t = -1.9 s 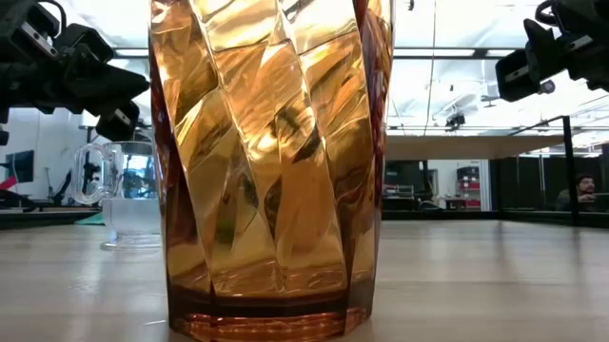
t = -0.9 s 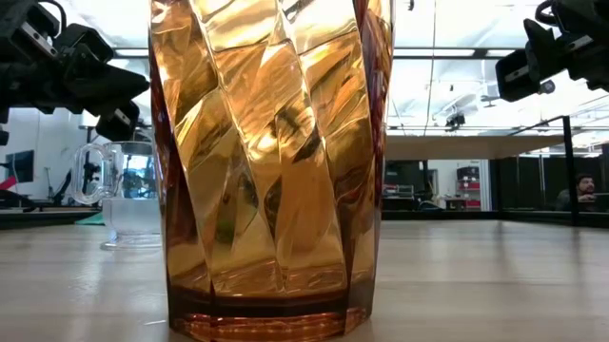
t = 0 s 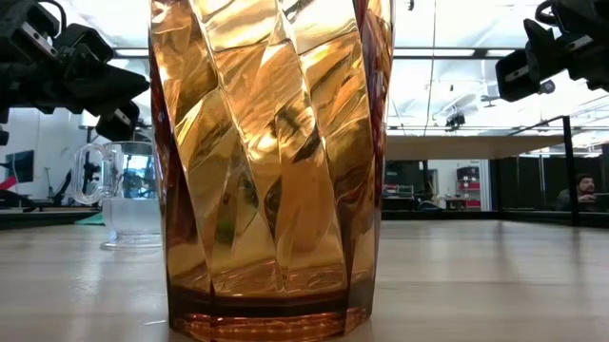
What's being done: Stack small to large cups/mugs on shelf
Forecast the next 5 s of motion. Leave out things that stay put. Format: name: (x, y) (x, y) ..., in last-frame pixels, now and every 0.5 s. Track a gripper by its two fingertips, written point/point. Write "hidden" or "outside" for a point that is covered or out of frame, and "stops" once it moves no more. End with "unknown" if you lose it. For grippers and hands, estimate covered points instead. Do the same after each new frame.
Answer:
robot's left gripper: (142, 84)/(140, 82) (142, 84)/(140, 82) (144, 85)/(142, 83) (145, 89)/(143, 86) (149, 61)/(147, 58) (153, 30)/(151, 26) outside (180, 73)/(179, 70) (169, 105)/(167, 87) (168, 124)/(167, 108) (159, 150)/(157, 136)
robot's right gripper: (556, 6)/(528, 24) (541, 12)/(516, 29) (485, 38)/(474, 55) (484, 5)/(473, 24) outside outside/(409, 4) (391, 37)/(391, 48) (383, 75)/(384, 84) stops

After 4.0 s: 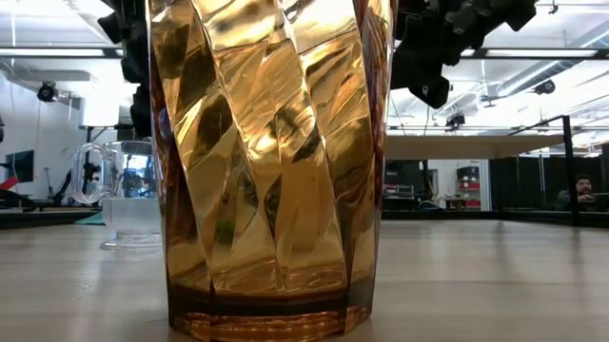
clear glass mug: (128, 195) (128, 195) (128, 195) (137, 190) (164, 173) hidden hidden hidden hidden hidden hidden
robot's left gripper: (169, 105)/(167, 87) (168, 124)/(167, 108) (159, 150)/(157, 136) (169, 151)/(168, 139) (171, 144)/(171, 143) (204, 54)/(204, 53) (257, 4)/(257, 4) (308, 23)/(308, 23) (326, 38)/(326, 38) (320, 61)/(320, 61) (325, 79)/(325, 79)
robot's right gripper: (383, 77)/(383, 86) (382, 77)/(383, 85) (382, 77)/(383, 85) (382, 76)/(383, 85) (382, 76)/(383, 84) (381, 75)/(382, 84) (385, 0)/(384, 11) outside/(442, 7) (468, 14)/(465, 24) (472, 17)/(468, 27) (468, 21)/(465, 30)

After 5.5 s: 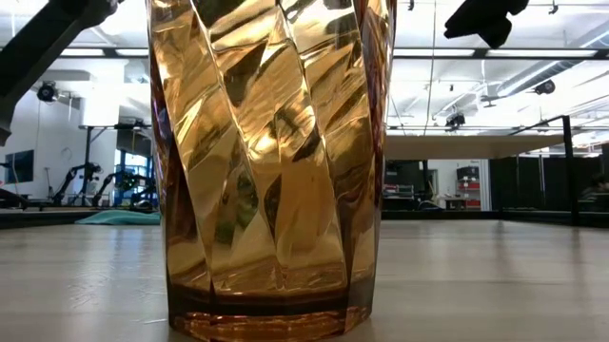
robot's left gripper: (328, 86)/(328, 86) (329, 90)/(329, 90) (328, 91)/(328, 91) (328, 91)/(328, 91) (328, 92)/(328, 92) (328, 99)/(328, 99) (336, 90)/(336, 90) (336, 90)/(336, 90) (342, 85)/(342, 84) stops
robot's right gripper: (447, 29)/(447, 36) (438, 40)/(438, 46) (415, 58)/(416, 61) (381, 84)/(383, 85) (372, 103)/(374, 103) (372, 101)/(374, 102) (373, 108)/(375, 108) (366, 123)/(368, 123) (366, 123)/(368, 123) stops

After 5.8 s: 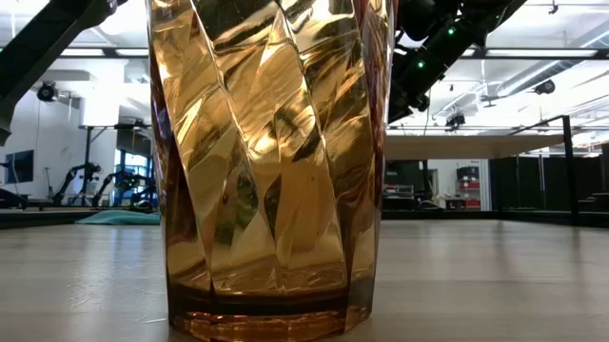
robot's left gripper: (342, 85)/(344, 83) (344, 87)/(346, 82) (345, 84)/(348, 80) (320, 47)/(322, 41) (284, 37)/(285, 29) (266, 57)/(267, 49) (263, 118)/(265, 112) (271, 124)/(272, 118) (265, 135)/(266, 129) (266, 137)/(267, 131) (262, 148)/(263, 143)
robot's right gripper: (368, 128)/(370, 128) (368, 128)/(370, 129) (380, 137)/(382, 137) (421, 86)/(423, 87) (448, 47)/(449, 51) (461, 51)/(461, 56) (467, 42)/(467, 48) (465, 40)/(466, 46) (461, 34)/(461, 41) (457, 39)/(458, 45) (454, 46)/(455, 52)

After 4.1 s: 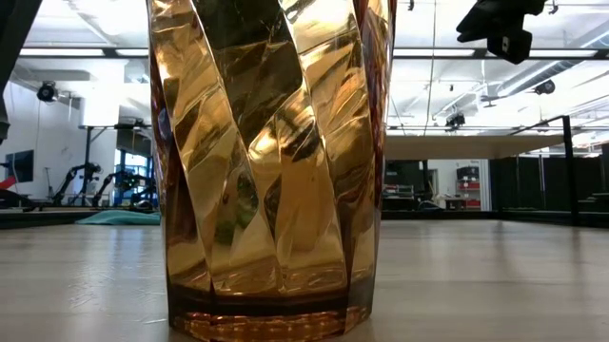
small pale pink cup: hidden hidden hidden hidden hidden hidden hidden (365, 46) (363, 51) (362, 55) (356, 65)
robot's left gripper: (264, 138)/(265, 132) (266, 138)/(267, 132) (259, 153)/(260, 147) (266, 152)/(268, 147) (269, 164)/(270, 160) (279, 142)/(279, 142) (329, 54)/(330, 53) (334, 43)/(334, 43) (333, 48)/(334, 48) (328, 57)/(328, 57) (325, 64)/(325, 63)
robot's right gripper: (460, 34)/(460, 40) (456, 41)/(457, 47) (454, 46)/(455, 51) (452, 43)/(453, 49) (448, 39)/(449, 45) (448, 38)/(449, 45) (446, 44)/(447, 50) (428, 31)/(428, 38) (425, 32)/(424, 43) (413, 5)/(411, 25) (401, 28)/(400, 44)

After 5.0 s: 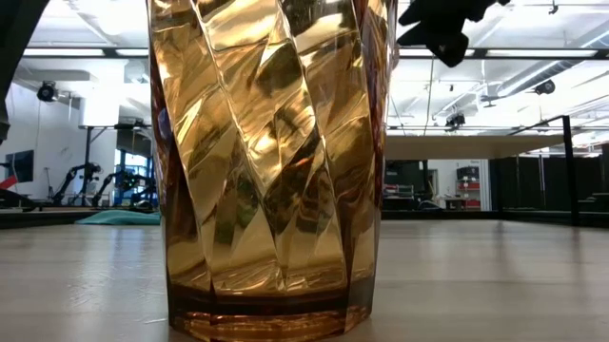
small pale pink cup: (356, 65) (354, 66) (356, 66) (364, 65) (366, 65) (366, 68) (402, 75) (449, 72) (434, 49) (426, 67) (421, 86)
robot's left gripper: (325, 64)/(325, 63) (319, 73)/(319, 73) (324, 69)/(324, 69) (333, 63)/(333, 63) (334, 64)/(334, 64) (335, 65)/(335, 64) (336, 63)/(341, 56) (335, 59)/(342, 48) (335, 62)/(340, 52) (321, 35)/(324, 24) (304, 9)/outside
robot's right gripper: (401, 28)/(400, 44) (399, 31)/(398, 47) (408, 39)/(408, 53) (399, 37)/(400, 51) (397, 40)/(398, 51) (398, 47)/(399, 51) (406, 47)/(406, 50) (425, 49)/(426, 49) (415, 38)/(415, 38) (401, 59)/(401, 59) (398, 77)/(398, 77)

